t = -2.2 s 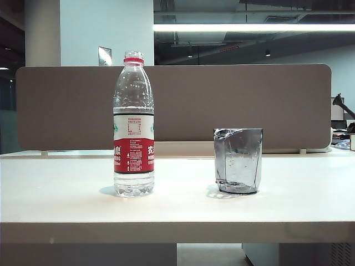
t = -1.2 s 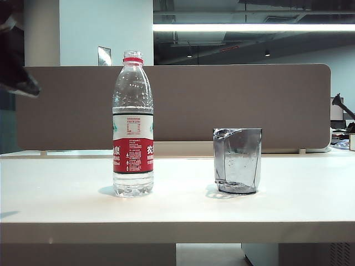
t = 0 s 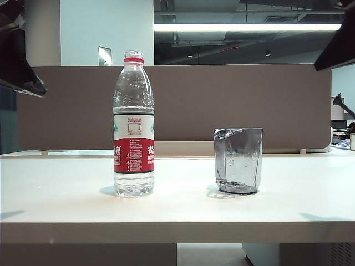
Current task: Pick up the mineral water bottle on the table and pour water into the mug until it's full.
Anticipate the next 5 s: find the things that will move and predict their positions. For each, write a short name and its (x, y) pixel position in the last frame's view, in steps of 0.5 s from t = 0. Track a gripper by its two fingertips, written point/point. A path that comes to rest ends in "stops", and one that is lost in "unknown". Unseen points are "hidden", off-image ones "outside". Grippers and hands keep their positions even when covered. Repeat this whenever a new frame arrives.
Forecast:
robot's left gripper: (39, 92)/(41, 92) (39, 92)/(41, 92) (39, 91)/(41, 91) (37, 95)/(39, 94) (42, 129)/(63, 126) (44, 123)/(66, 112) (34, 170)/(57, 162) (75, 180)/(96, 176) (102, 162)/(140, 160) (101, 161)/(136, 157) (100, 145)/(137, 141)
robot's right gripper: (315, 57)/(316, 57) (303, 44)/(304, 45) (299, 42)/(300, 42) (325, 49)/(325, 49) (346, 22)/(346, 23) outside stops

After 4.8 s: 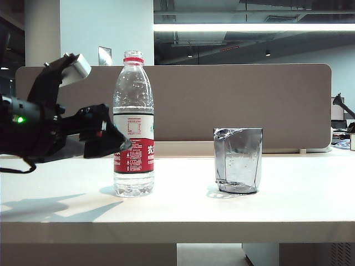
clear water bottle with red label: (134, 126) (134, 126) (134, 126) (134, 126) (134, 126) (131, 126) (130, 126) (132, 126) (150, 124) (160, 126) (165, 123)
robot's left gripper: (90, 149)/(129, 146) (110, 142)/(146, 139) (121, 136)/(156, 133) (128, 150)/(162, 148) (122, 148)/(158, 149) (119, 148)/(153, 149) (127, 142)/(154, 143) (134, 144)/(150, 144) (148, 139)/(163, 144) (149, 134)/(159, 147) (157, 124)/(161, 140)
robot's right gripper: (354, 0)/outside outside outside outside outside outside outside outside outside outside outside

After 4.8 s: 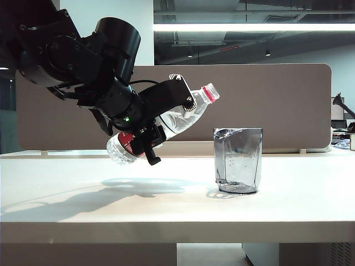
clear water bottle with red label: (163, 125) (168, 120) (175, 101) (168, 104) (167, 108) (167, 110) (168, 108) (168, 108) (168, 106) (168, 103) (161, 113)
robot's left gripper: (155, 127)/(161, 142) (159, 119)/(161, 136) (167, 96)/(167, 113) (161, 100)/(160, 116) (162, 104)/(159, 120) (163, 104)/(159, 120) (163, 102)/(159, 118) (163, 101)/(159, 117) (163, 100)/(159, 116) (162, 99)/(160, 116) (154, 116)/(163, 128)

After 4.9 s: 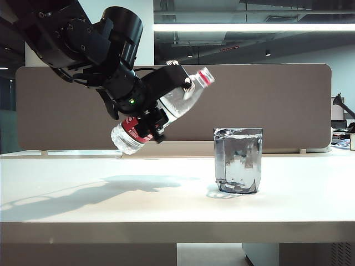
clear water bottle with red label: (162, 112) (154, 121) (143, 125) (133, 126) stops
robot's left gripper: (155, 116)/(162, 129) (152, 127)/(167, 132) (142, 139)/(158, 142) (131, 142)/(149, 143) (127, 143)/(152, 144) (120, 146)/(154, 147) (103, 152)/(141, 156) (115, 135)/(120, 135) (117, 160)/(119, 159) (117, 160)/(119, 159) (114, 156)/(116, 155)

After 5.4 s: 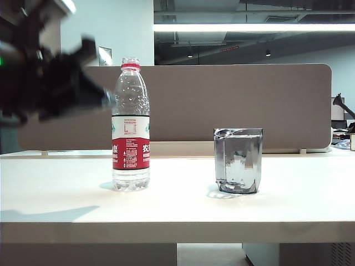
robot's left gripper: (109, 98)/(111, 97) (43, 62)/(45, 61) outside outside outside stops

